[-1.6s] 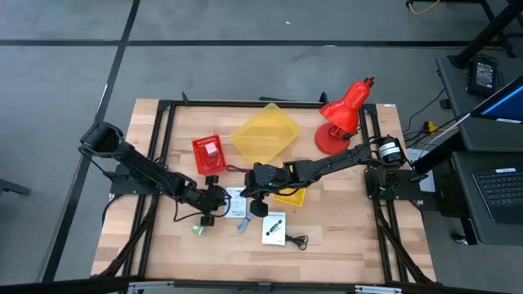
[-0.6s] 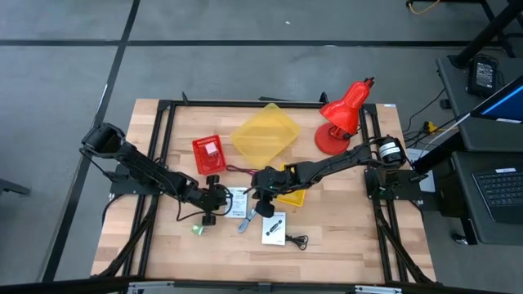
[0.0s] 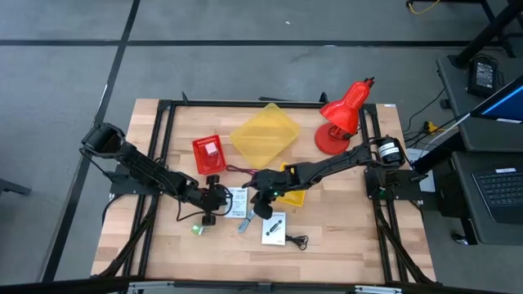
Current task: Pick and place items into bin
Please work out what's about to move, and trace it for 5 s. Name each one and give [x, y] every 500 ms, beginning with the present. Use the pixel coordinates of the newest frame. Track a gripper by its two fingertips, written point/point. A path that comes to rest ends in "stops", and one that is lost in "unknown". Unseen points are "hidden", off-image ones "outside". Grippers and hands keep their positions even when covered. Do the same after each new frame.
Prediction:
white box with printed label: [236, 203] [236, 203] [236, 203] [236, 203] [236, 203] [235, 202] [233, 202] [231, 201] [229, 197] [227, 188] [235, 184]
robot's left gripper: [225, 204]/[225, 204] [225, 204]/[225, 204] [225, 204]/[225, 204] [225, 204]/[225, 204] [225, 204]/[225, 204] [225, 204]/[225, 204] [225, 204]/[225, 204] [225, 206]/[225, 206] [225, 207]/[225, 207] [219, 200]/[219, 200] [211, 193]/[211, 194]
robot's right gripper: [252, 201]/[252, 201] [249, 203]/[253, 198] [245, 204]/[249, 197] [245, 205]/[250, 198] [245, 205]/[249, 198] [241, 208]/[245, 202] [239, 205]/[241, 201] [239, 204]/[239, 203] [236, 202]/[236, 202] [234, 189]/[234, 189] [241, 186]/[241, 185]

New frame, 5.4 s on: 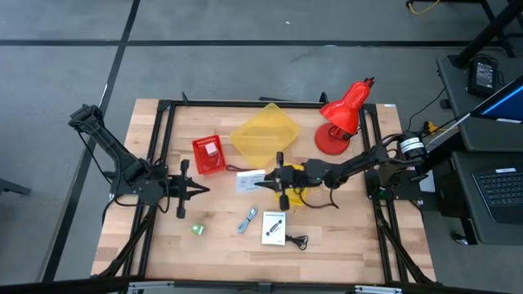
white box with printed label: [251, 180] [253, 171] [256, 163] [275, 174] [285, 178] [289, 180] [292, 182] [293, 185] [291, 188] stops
robot's right gripper: [256, 181]/[256, 181] [257, 173]/[257, 173] [262, 167]/[262, 166] [281, 178]/[281, 178] [291, 183]/[291, 183] [299, 186]/[299, 186] [298, 185]/[298, 185] [298, 189]/[298, 189] stops

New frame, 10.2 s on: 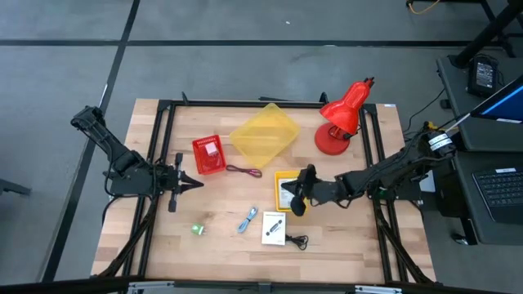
robot's left gripper: [204, 185]/[204, 185] [207, 188]/[207, 188] [212, 201]/[212, 201] [214, 219]/[214, 219] [211, 233]/[211, 233] [216, 235]/[216, 235] [240, 222]/[240, 222] [248, 212]/[249, 216] [247, 216]/[248, 224] [244, 217]/[246, 225] [243, 217]/[244, 223]

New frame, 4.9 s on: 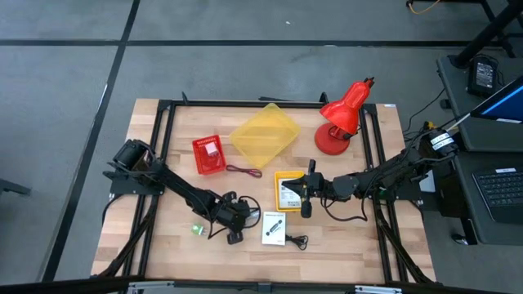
light blue coiled cable: [248, 220] [245, 219] [243, 205] [243, 187] [249, 157] [254, 144] [258, 136] [259, 135] [257, 138] stops
robot's left gripper: [243, 217]/[244, 225] [239, 219]/[239, 220] [238, 203]/[237, 204] [242, 187]/[241, 188] [247, 158]/[247, 159] [260, 141]/[260, 142] [258, 133]/[259, 134] [255, 135]/[256, 137] [256, 134]/[257, 137] [253, 145]/[253, 145] [231, 171]/[231, 171]

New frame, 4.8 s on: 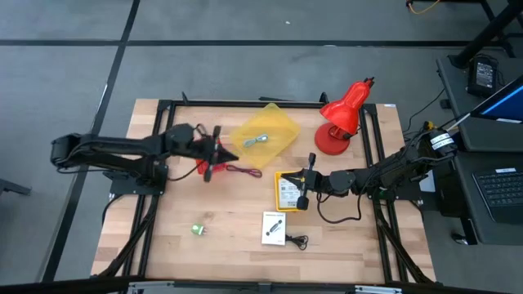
robot's left gripper: [239, 159]/[239, 159] [224, 185]/[224, 185] [217, 200]/[217, 200] [219, 208]/[219, 208] [227, 213]/[227, 213] [233, 218]/[233, 218] stops
robot's right gripper: [282, 175]/[282, 175] [281, 175]/[281, 175] [276, 191]/[276, 191] [283, 215]/[283, 215] [288, 236]/[288, 236] [293, 249]/[293, 249] [287, 247]/[290, 245] [285, 246]/[289, 242] [286, 242]/[291, 238] [285, 241]/[290, 236] [286, 235]/[291, 231]

